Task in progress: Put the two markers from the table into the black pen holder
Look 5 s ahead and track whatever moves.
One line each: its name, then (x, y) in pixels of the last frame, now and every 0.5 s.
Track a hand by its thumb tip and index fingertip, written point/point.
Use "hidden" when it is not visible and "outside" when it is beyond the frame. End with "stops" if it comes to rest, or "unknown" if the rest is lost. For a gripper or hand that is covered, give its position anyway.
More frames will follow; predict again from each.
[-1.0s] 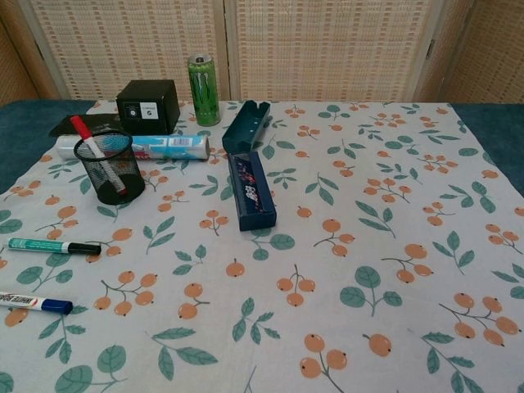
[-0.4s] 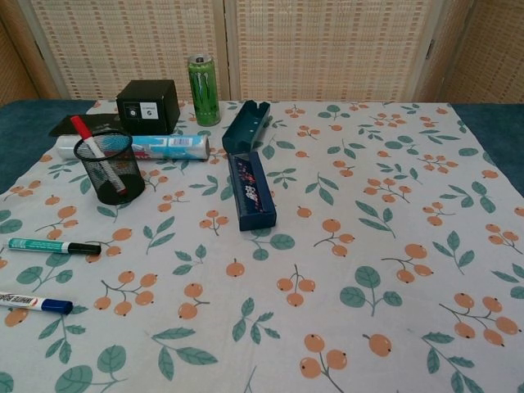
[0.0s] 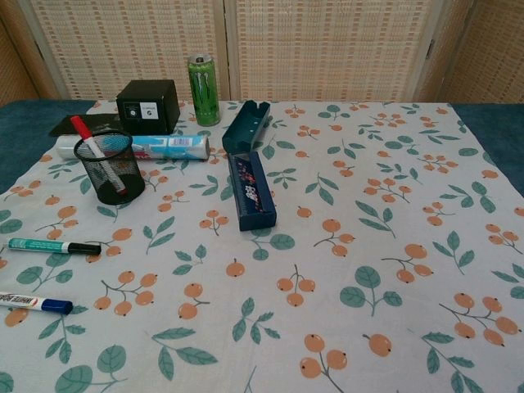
white marker with blue cap: (24, 301) (24, 301) (24, 301) (24, 301) (24, 301) (23, 303) (19, 301) (15, 263) (44, 168) (106, 98) (126, 107)
left robot hand: outside (46, 306)/(103, 236) (54, 300)/(91, 262) (42, 311)/(74, 278) (33, 317)/(62, 290) (28, 315)/(47, 299) (27, 306)/(36, 297) (22, 269)/(27, 261) (49, 169)/(51, 158) (108, 91)/(107, 80) (129, 99)/(129, 89)

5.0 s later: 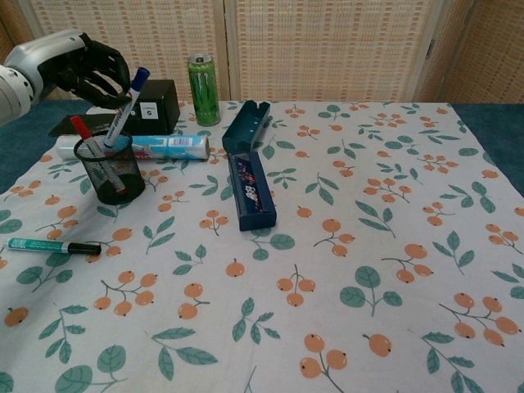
white marker with blue cap: (126, 107) (114, 158) stops
green marker with black cap: (55, 246) (55, 246) (55, 246) (55, 246) (54, 247) (52, 249) (44, 244) (58, 175) (118, 89) (118, 119) (122, 143)
left robot hand: (129, 99)/(129, 89) (115, 105)/(133, 71) (65, 104)/(88, 70) (28, 240)/(56, 204) (60, 268)/(84, 239) (76, 266)/(90, 256) (74, 257)/(84, 252) (88, 179)/(94, 173) (123, 70)/(131, 63) (124, 94)/(132, 86) (118, 98)/(133, 79)

